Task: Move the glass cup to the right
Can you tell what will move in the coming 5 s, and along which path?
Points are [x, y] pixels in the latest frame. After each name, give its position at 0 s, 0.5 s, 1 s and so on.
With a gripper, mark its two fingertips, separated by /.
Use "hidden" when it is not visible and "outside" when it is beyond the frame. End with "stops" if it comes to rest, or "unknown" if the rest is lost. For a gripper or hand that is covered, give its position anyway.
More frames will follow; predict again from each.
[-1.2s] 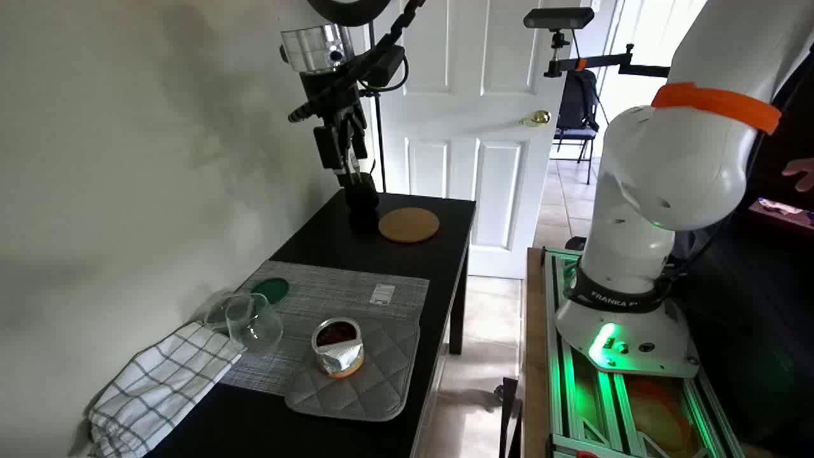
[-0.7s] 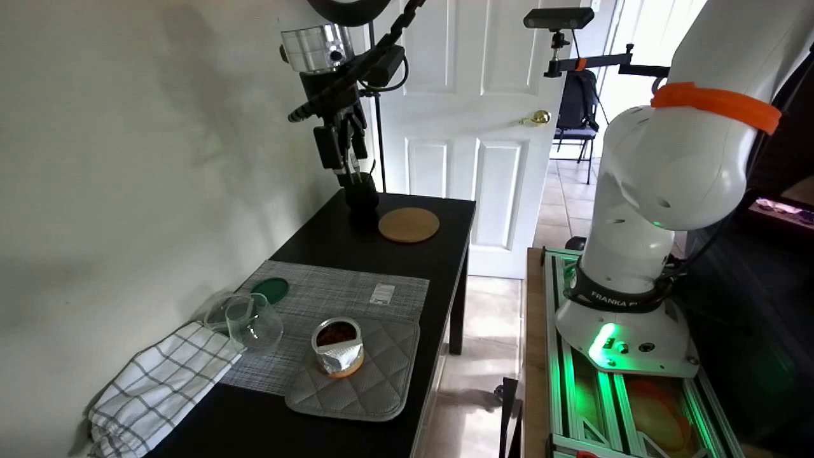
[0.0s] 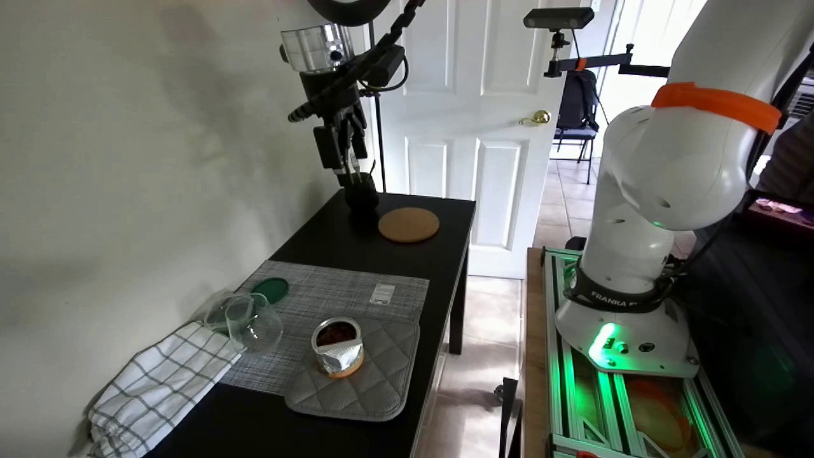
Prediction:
clear glass cup: [254, 324] [254, 324] [254, 324] [254, 324] [254, 324] [254, 324] [254, 324] [254, 324] [265, 311] [281, 292] [316, 250]
gripper: [361, 158]/[348, 184] [361, 158]/[348, 184] [327, 162]/[302, 189] [282, 221]/[250, 252] [274, 242]/[241, 274] [281, 269]/[247, 299] [280, 279]/[251, 302] [272, 293]/[256, 305] [266, 306]/[265, 307] [281, 286]/[279, 288] [346, 204]/[345, 205]

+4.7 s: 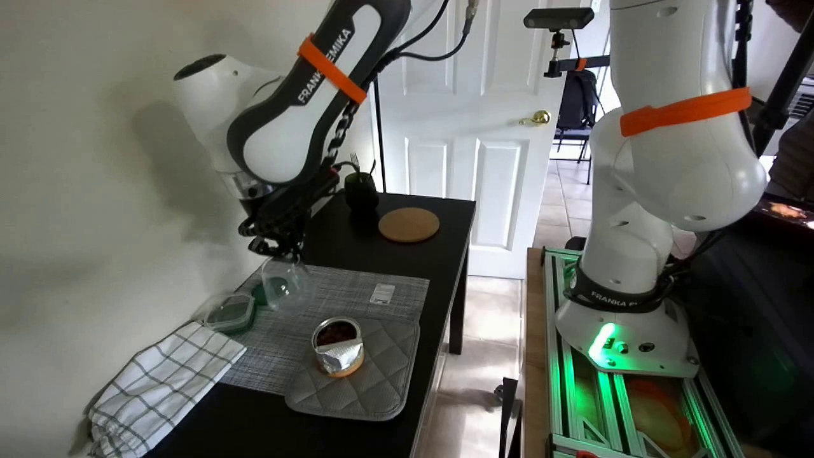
clear glass cup: [286, 285] [331, 233] [352, 215] [395, 191] [409, 188] [415, 192] [408, 196] [406, 193] [407, 192] [409, 196] [411, 199]
gripper: [300, 258]/[298, 260] [352, 199]/[351, 200] [359, 196]/[358, 197] [409, 170]/[407, 171] [433, 169]/[432, 170] [428, 178]/[427, 179] [419, 183]/[418, 183] [416, 181]/[414, 181] [420, 181]/[419, 181] [422, 184]/[420, 184] [424, 187]/[422, 188]

